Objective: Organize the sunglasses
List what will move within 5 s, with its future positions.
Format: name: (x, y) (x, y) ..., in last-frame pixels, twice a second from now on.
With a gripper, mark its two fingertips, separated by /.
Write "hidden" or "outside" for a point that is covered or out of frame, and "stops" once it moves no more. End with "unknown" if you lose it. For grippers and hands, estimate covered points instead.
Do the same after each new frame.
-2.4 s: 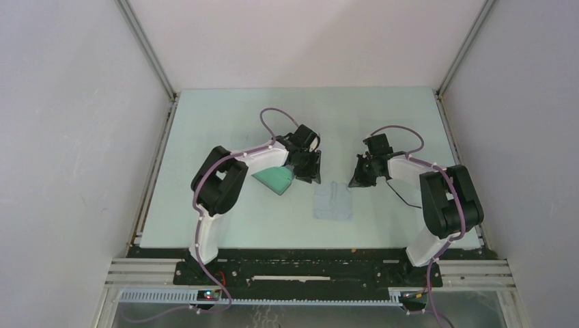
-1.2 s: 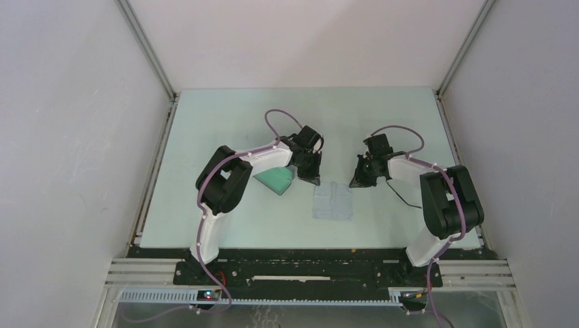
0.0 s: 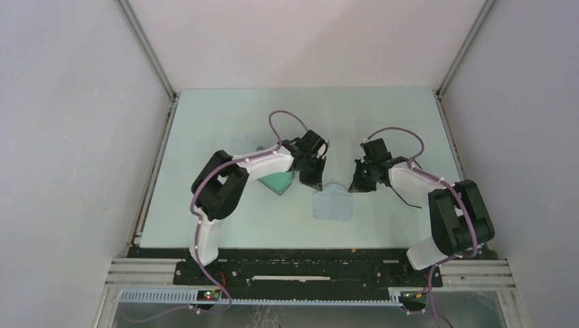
robot's left gripper: (322, 189)/(322, 189) (319, 198)/(319, 198) (318, 204)/(318, 204) stops
robot's right gripper: (350, 190)/(350, 190) (352, 199)/(352, 199) (352, 207)/(352, 207) (350, 209)/(350, 209) (352, 213)/(352, 213) (352, 211)/(353, 211) (349, 207)/(352, 208) stops

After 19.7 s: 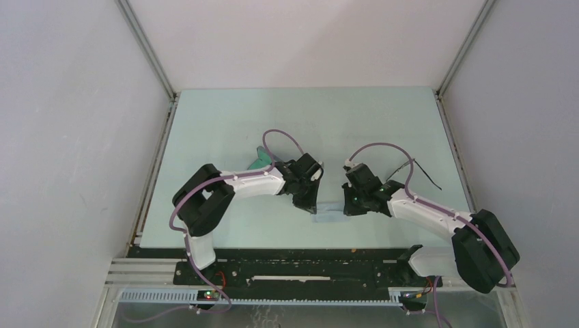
robot's left gripper: (315, 212)/(316, 212) (311, 209)/(315, 209) (320, 209)/(322, 209) (315, 218)/(316, 219) (318, 210)/(320, 210) (315, 207)/(317, 207) (312, 201)/(313, 201) (318, 199)/(319, 199) (315, 204)/(315, 204) stops
robot's right gripper: (345, 212)/(347, 212) (347, 203)/(347, 203) (342, 211)/(342, 211) (343, 212)/(343, 212) (348, 213)/(348, 213) (347, 208)/(348, 208) (338, 202)/(339, 202) (327, 206)/(328, 206) (335, 204)/(335, 204) (348, 203)/(349, 204) (346, 199)/(347, 199)

